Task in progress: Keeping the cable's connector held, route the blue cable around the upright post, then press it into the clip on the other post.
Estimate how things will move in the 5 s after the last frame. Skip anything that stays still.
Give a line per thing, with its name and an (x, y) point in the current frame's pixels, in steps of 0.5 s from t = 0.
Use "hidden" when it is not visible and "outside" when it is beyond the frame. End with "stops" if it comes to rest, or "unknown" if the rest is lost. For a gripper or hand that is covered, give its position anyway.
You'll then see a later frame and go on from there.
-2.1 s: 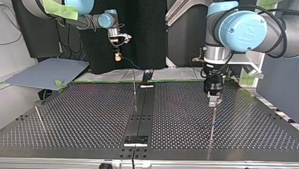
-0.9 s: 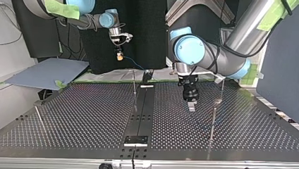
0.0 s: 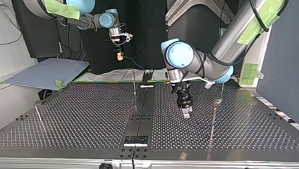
robot's left gripper: (187, 113) (191, 111) (190, 112) (193, 116) (190, 116) (192, 115) (189, 112) (187, 107) (184, 102) (183, 97) (182, 93)

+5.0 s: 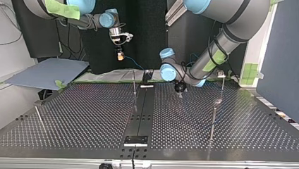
robot's left gripper: (182, 93) (175, 89) (170, 88) (168, 87) (164, 85) (160, 81) (157, 79) (154, 75) (147, 74) (146, 75) (146, 77)

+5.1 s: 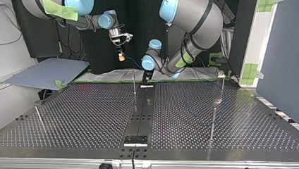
robot's left gripper: (147, 77) (147, 77) (149, 75) (150, 76) (151, 78) (151, 79) (146, 81) (143, 83) (145, 80) (142, 75) (141, 75)
robot's right gripper: (122, 58) (122, 58) (122, 58) (119, 61) (117, 63) (113, 63) (112, 66) (110, 69) (107, 70) stops

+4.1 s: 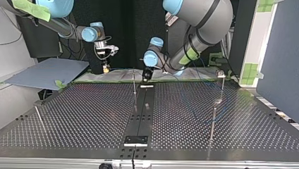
robot's left gripper: (144, 79) (142, 75) (141, 75) (142, 77) (141, 79) (140, 84) (141, 87) (144, 91) (144, 90) (146, 88) (145, 85)
robot's right gripper: (107, 69) (107, 68) (106, 69) (105, 71) (106, 72) (106, 74) (105, 79) (103, 83) stops

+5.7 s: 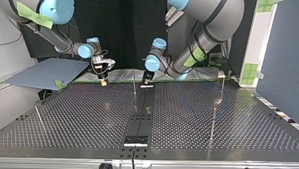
robot's left gripper: (147, 80) (139, 73) (138, 71) (138, 70) (137, 70) (135, 67) (128, 55) (135, 54) (137, 59) (144, 63) (152, 61)

